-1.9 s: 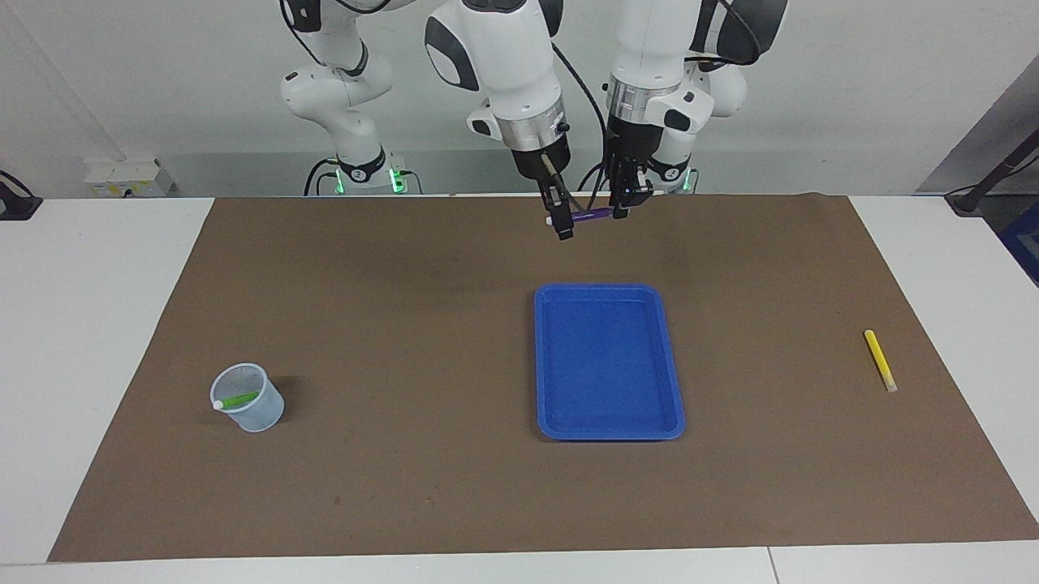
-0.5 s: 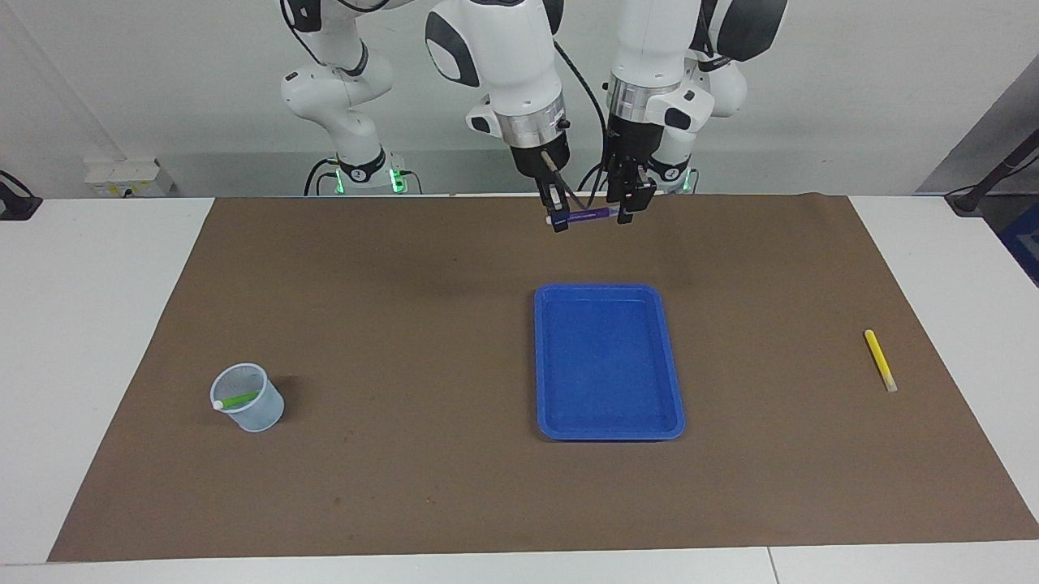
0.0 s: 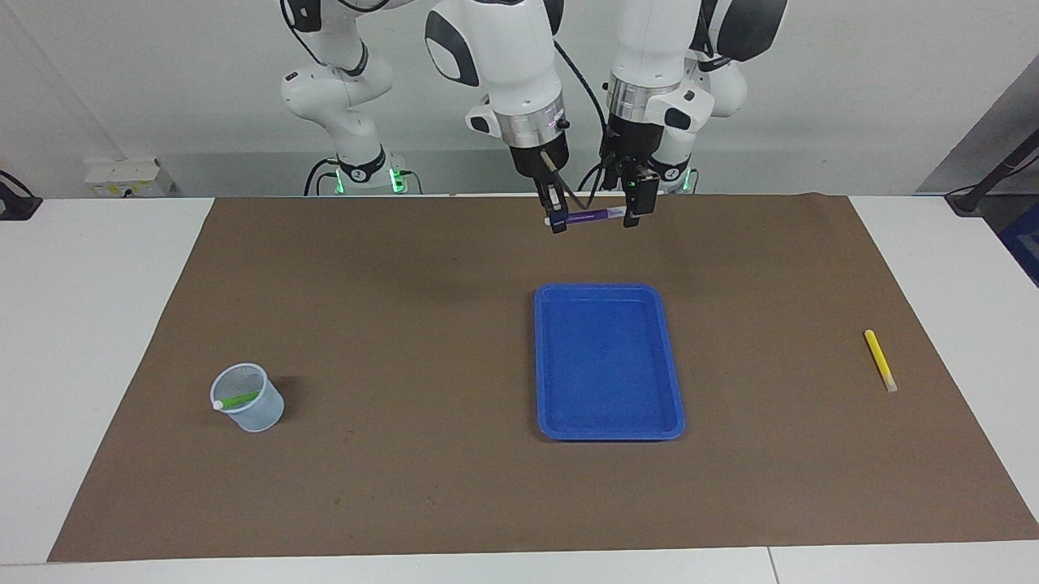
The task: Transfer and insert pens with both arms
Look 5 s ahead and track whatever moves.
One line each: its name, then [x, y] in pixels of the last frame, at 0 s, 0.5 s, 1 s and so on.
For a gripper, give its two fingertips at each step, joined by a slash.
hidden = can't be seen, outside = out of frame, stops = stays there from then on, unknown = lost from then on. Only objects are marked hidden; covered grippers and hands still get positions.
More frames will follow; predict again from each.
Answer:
purple pen: [584, 216] [538, 248] [480, 285] [397, 327] [288, 375] [242, 404] [233, 409] [235, 406] [239, 404] stops
robot's left gripper: [631, 226]/[611, 191] [654, 227]/[641, 190] [701, 234]/[701, 197] [767, 238]/[787, 207] [804, 221]/[846, 203] [844, 216]/[890, 206] [862, 240]/[910, 233] [874, 284]/[922, 279] [887, 308]/[934, 305] [891, 338]/[936, 336] [885, 365]/[930, 363]
robot's right gripper: [551, 230]/[554, 237] [505, 260]/[510, 267] [442, 307]/[448, 313] [341, 356]/[350, 360] [247, 401]/[259, 404] [215, 425]/[227, 426] [203, 426]/[215, 427] [211, 423]/[223, 424] [218, 418]/[229, 418] [219, 412]/[229, 413] [205, 407]/[246, 411]

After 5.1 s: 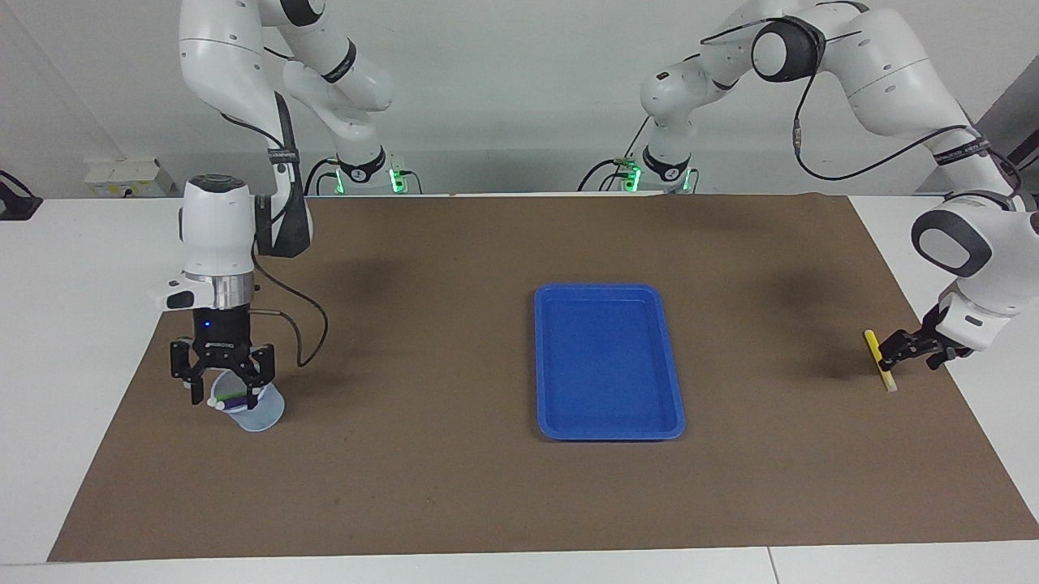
yellow pen: [880, 360] [880, 360] [880, 360] [880, 360] [880, 360] [878, 360] [874, 359] [871, 357] [872, 352] [875, 343] [889, 325]
robot's left gripper: [886, 369]/[930, 367] [879, 384]/[922, 383] [873, 387]/[915, 385] [869, 390]/[909, 388] [875, 392]/[901, 391] [882, 390]/[895, 390] [885, 390]/[893, 390] [882, 389]/[889, 389] [883, 386]/[890, 385] [889, 378]/[896, 377] [914, 357]/[920, 355]
robot's right gripper: [200, 404]/[251, 409] [208, 375]/[266, 384] [242, 306]/[297, 320] [257, 260]/[309, 275] [261, 227]/[314, 242] [258, 218]/[313, 230] [257, 210]/[313, 221] stops

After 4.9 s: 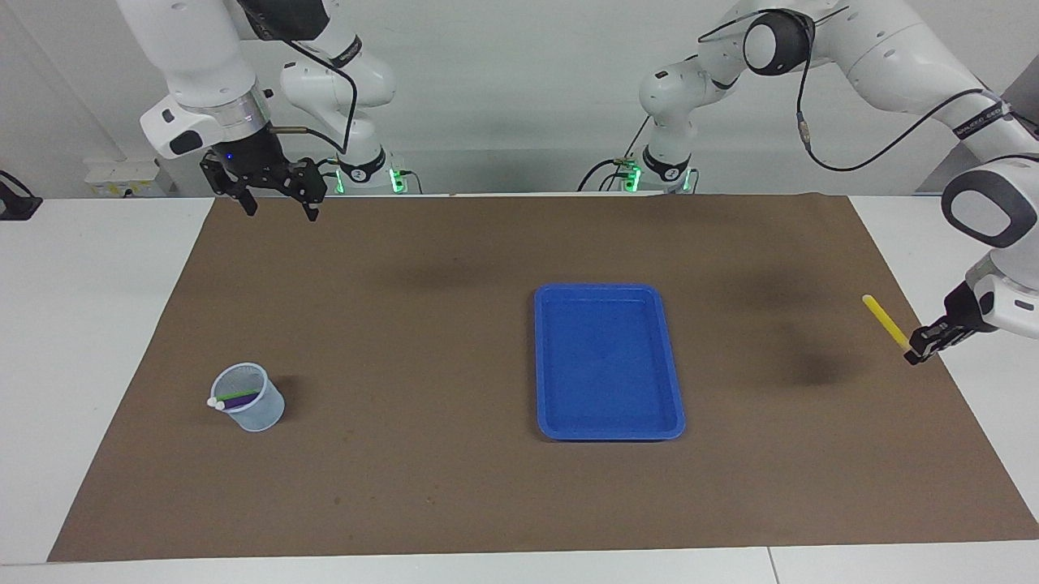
yellow pen: [890, 326] [883, 320] [847, 311] [811, 303] [780, 278] [710, 256] [676, 250] [620, 237] [610, 237] stops
robot's left gripper: [912, 361]/[918, 359] [914, 347]/[918, 343] [880, 342]/[881, 336] [849, 326]/[847, 319] [810, 270]/[807, 264] [749, 267]/[746, 260] [704, 254]/[700, 247] [661, 244]/[658, 237] [652, 242]/[648, 236] stops
robot's right gripper: [256, 213]/[313, 218] [294, 214]/[342, 229] [371, 206]/[405, 228] [433, 199]/[453, 228] [479, 196]/[490, 232] [515, 184]/[520, 223] [545, 199]/[551, 239] [559, 207]/[568, 247] [563, 208]/[571, 247] [567, 214]/[574, 252] [573, 217]/[580, 252]

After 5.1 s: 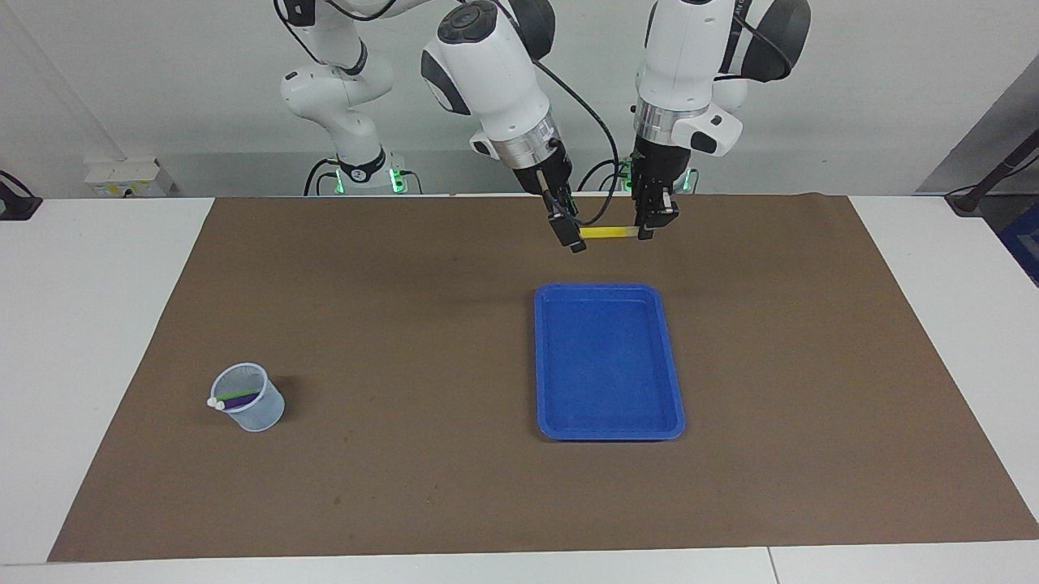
yellow pen: [604, 232] [602, 230] [602, 230] [602, 230] [602, 230] [593, 238] [537, 275] [434, 321] [355, 360] [283, 382] [225, 393]
robot's left gripper: [645, 239]/[641, 232] [642, 238]/[638, 232] [642, 238]/[638, 232] [642, 238]/[638, 232] [648, 245]/[635, 220] [655, 247]/[636, 212] [688, 254]/[673, 218] [747, 264]/[738, 227] [796, 265]/[803, 231] [832, 258]/[857, 231] [834, 264]/[868, 243]
robot's right gripper: [574, 219]/[580, 252] [577, 229]/[581, 245] [578, 234]/[580, 241] [578, 234]/[580, 241] [578, 235]/[580, 242] [568, 243]/[570, 250] [513, 281]/[517, 287] [415, 325]/[422, 331] [336, 367]/[344, 371] [251, 393]/[261, 396] [194, 401]/[204, 403]

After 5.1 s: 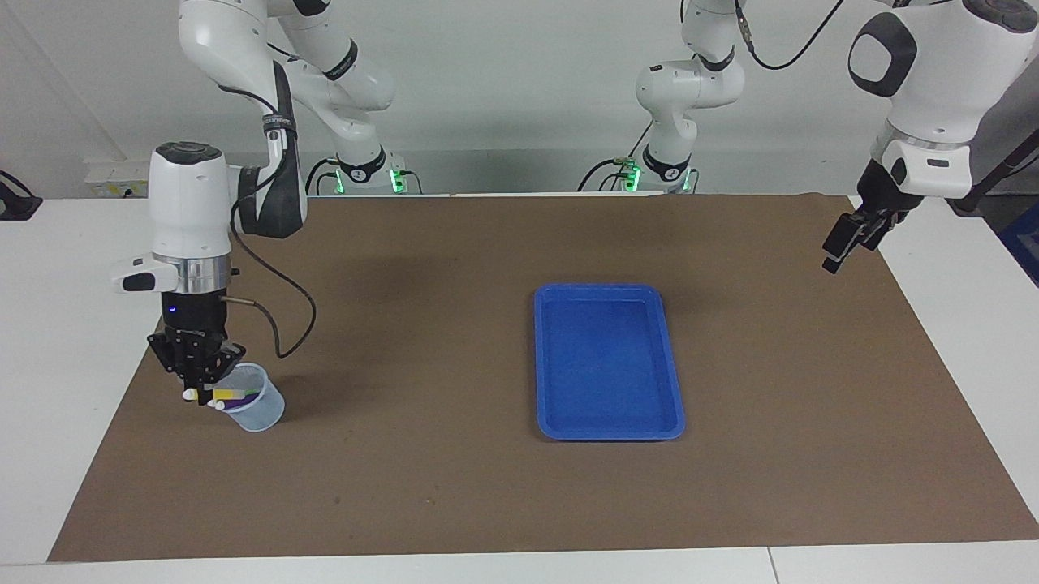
yellow pen: [218, 394] [225, 394] [230, 396] [235, 397] stops
robot's left gripper: [833, 269]/[868, 247] [833, 288]/[875, 271] [826, 264]/[873, 251] [815, 249]/[865, 240] [808, 235]/[858, 227] stops
robot's right gripper: [194, 401]/[204, 403] [203, 400]/[213, 403] [209, 404]/[218, 406] [219, 405]/[230, 407] [204, 393]/[250, 404] [228, 350]/[280, 363] [264, 305]/[315, 318] [264, 256]/[318, 268] [254, 213]/[311, 223] [241, 189]/[298, 198] [242, 192]/[299, 201]

